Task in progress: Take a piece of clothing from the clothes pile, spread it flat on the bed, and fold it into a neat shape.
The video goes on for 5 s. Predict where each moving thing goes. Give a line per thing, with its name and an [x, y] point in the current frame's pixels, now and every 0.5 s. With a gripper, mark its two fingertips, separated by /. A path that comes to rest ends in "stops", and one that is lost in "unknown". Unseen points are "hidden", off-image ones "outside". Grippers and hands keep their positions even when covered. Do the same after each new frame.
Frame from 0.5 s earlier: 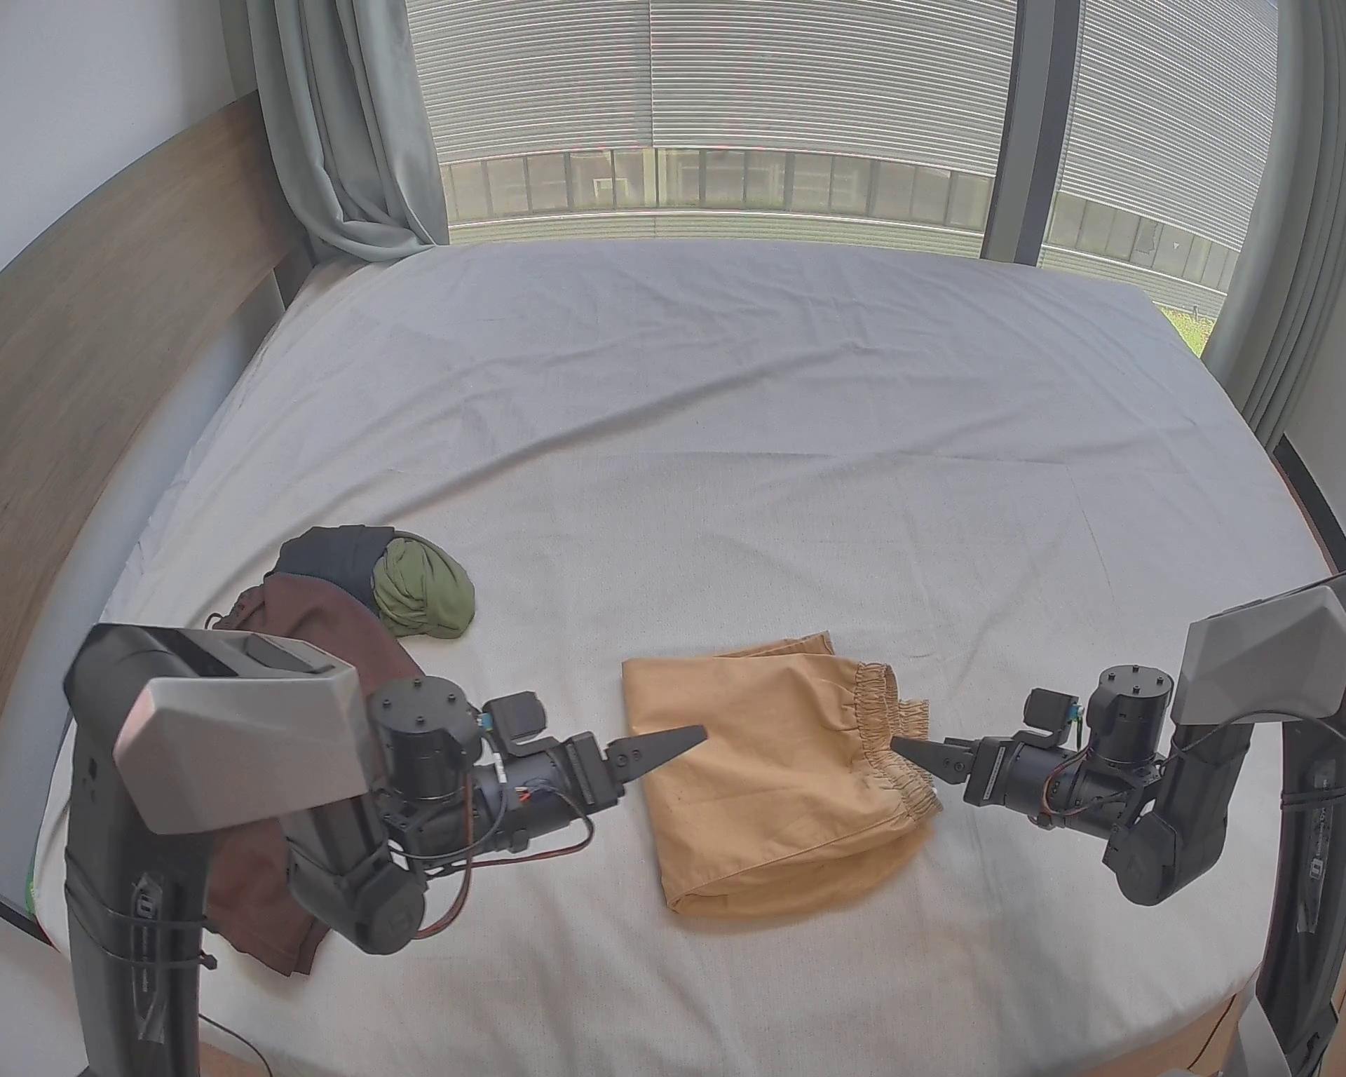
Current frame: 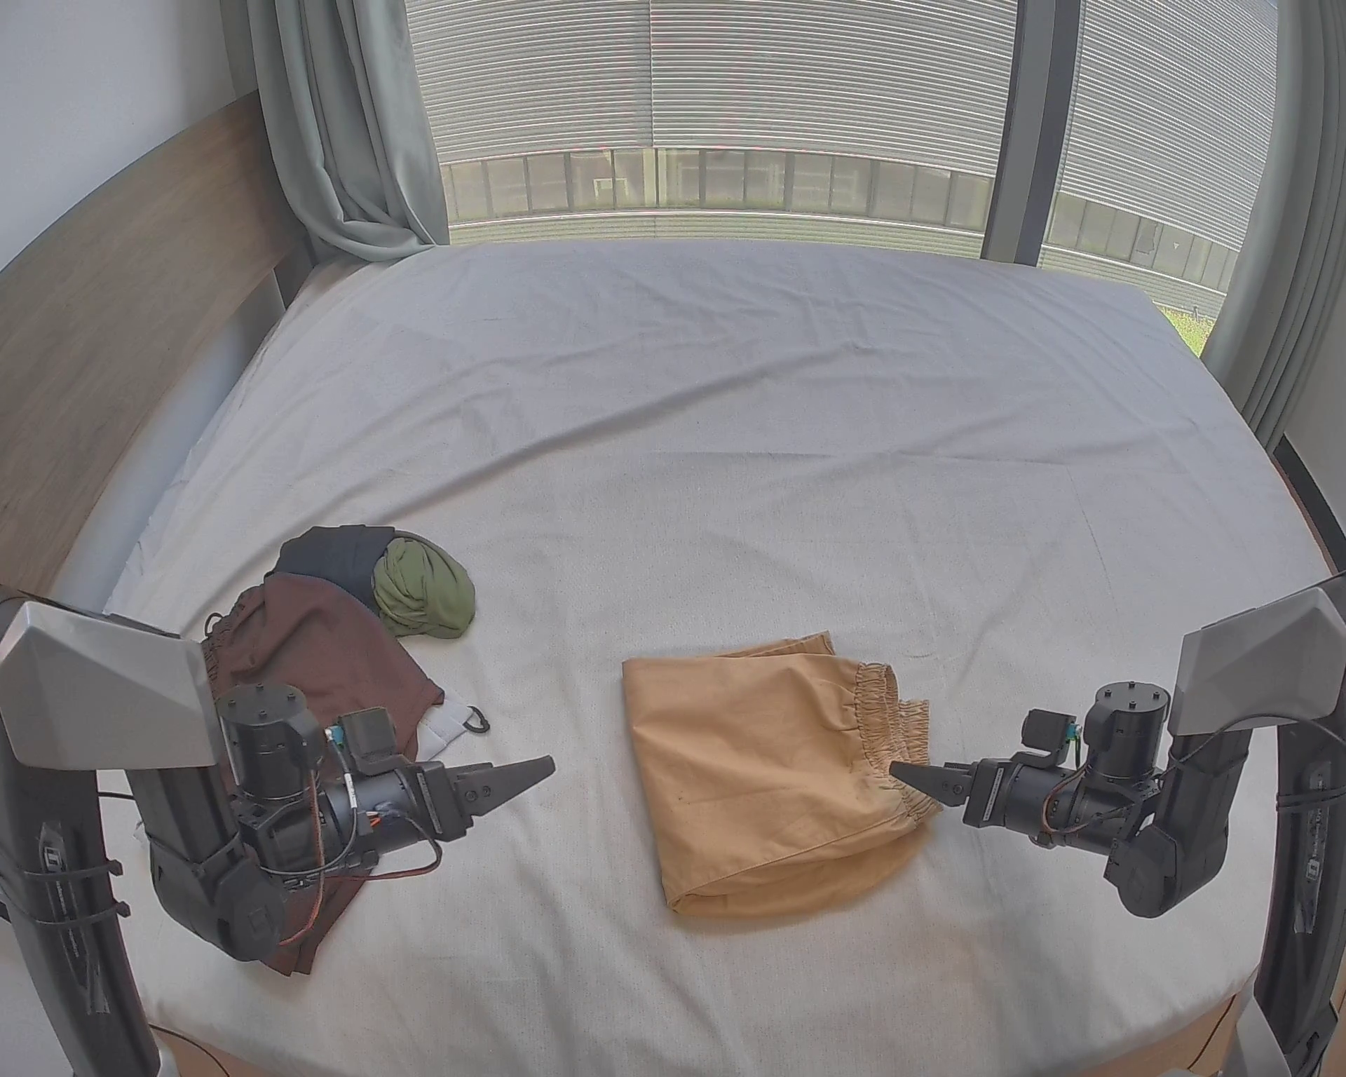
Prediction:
tan folded shorts: [774, 778] [774, 778] [774, 778] [774, 777] [772, 766] [761, 736] [757, 679] [753, 574] [753, 545] [746, 508] [741, 589]
robot's left gripper: [485, 765]/[544, 768] [428, 774]/[491, 807] [409, 766]/[471, 800] [412, 770]/[474, 805] [412, 771]/[473, 807] [413, 774]/[475, 810] [420, 783]/[481, 821] [425, 788]/[487, 827] stops
robot's right gripper: [895, 764]/[947, 764] [880, 805]/[933, 805] [829, 820]/[883, 822] [846, 820]/[863, 821] [845, 798]/[850, 799] [832, 713]/[837, 713] [808, 624]/[813, 625] [804, 515]/[808, 518] [798, 495]/[803, 498] [794, 451]/[799, 454] [791, 578]/[796, 581]

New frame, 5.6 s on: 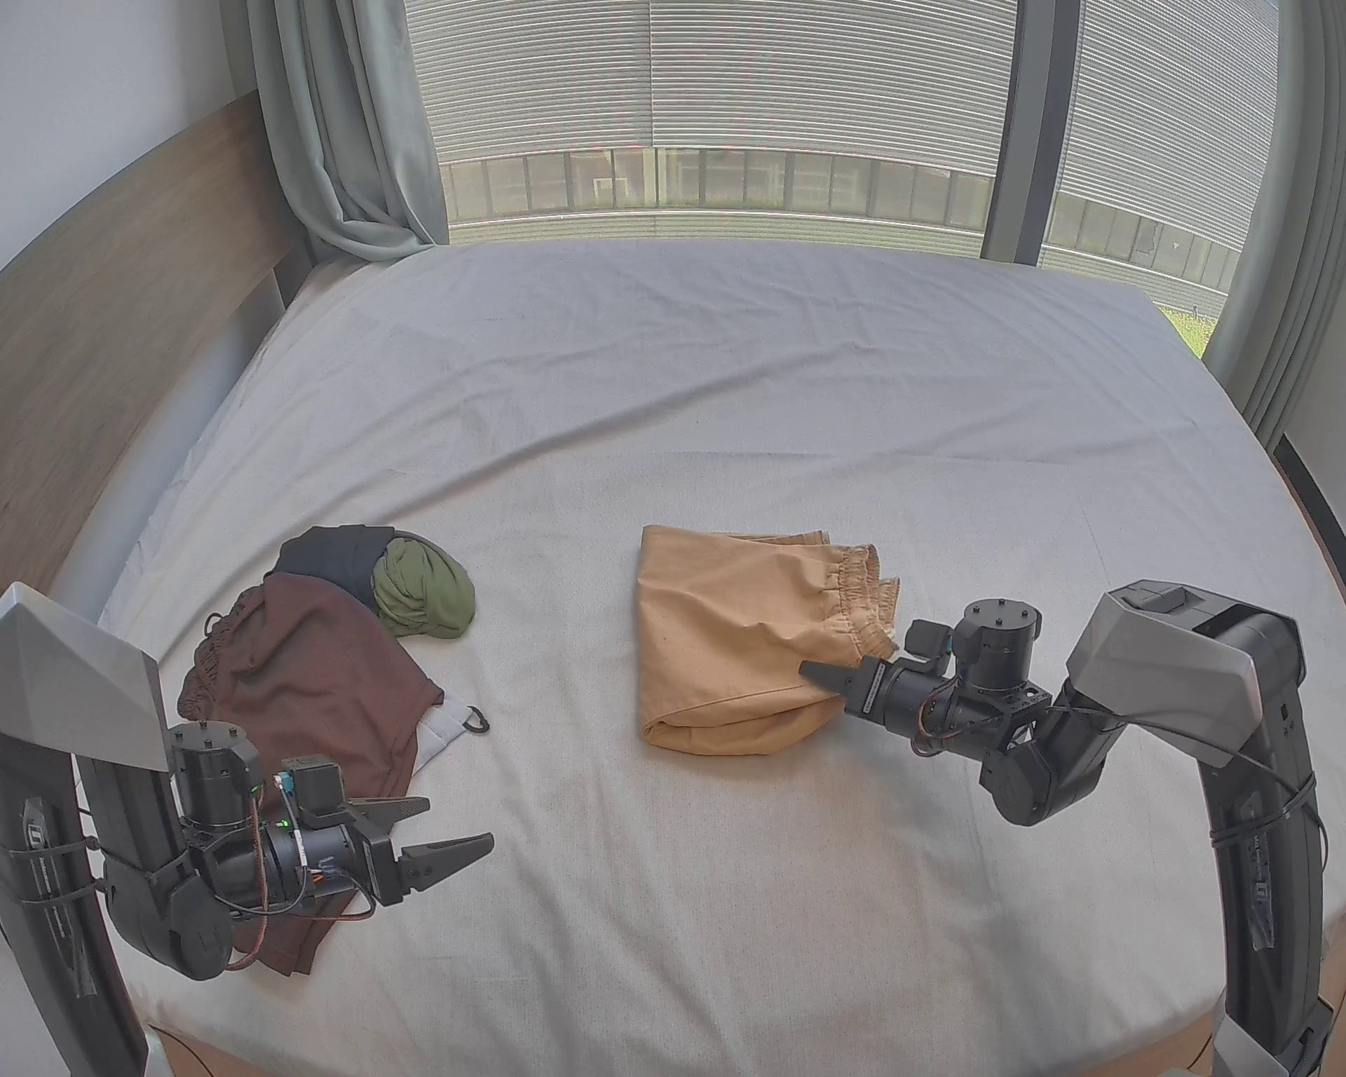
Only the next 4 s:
robot's left gripper: [428, 802]/[488, 840] [427, 800]/[488, 838] [427, 798]/[488, 836] [430, 803]/[489, 841] [452, 795]/[499, 852] [468, 813]/[485, 949] [344, 813]/[362, 1002] [192, 887]/[251, 1070] [65, 893]/[161, 948]
robot's right gripper: [803, 668]/[821, 675] [776, 784]/[837, 781] [762, 663]/[821, 663] [792, 673]/[847, 680] [853, 644]/[915, 643] [1041, 638]/[1102, 622] [1199, 700]/[1245, 658] [1262, 830]/[1319, 775] [1272, 884]/[1342, 839]

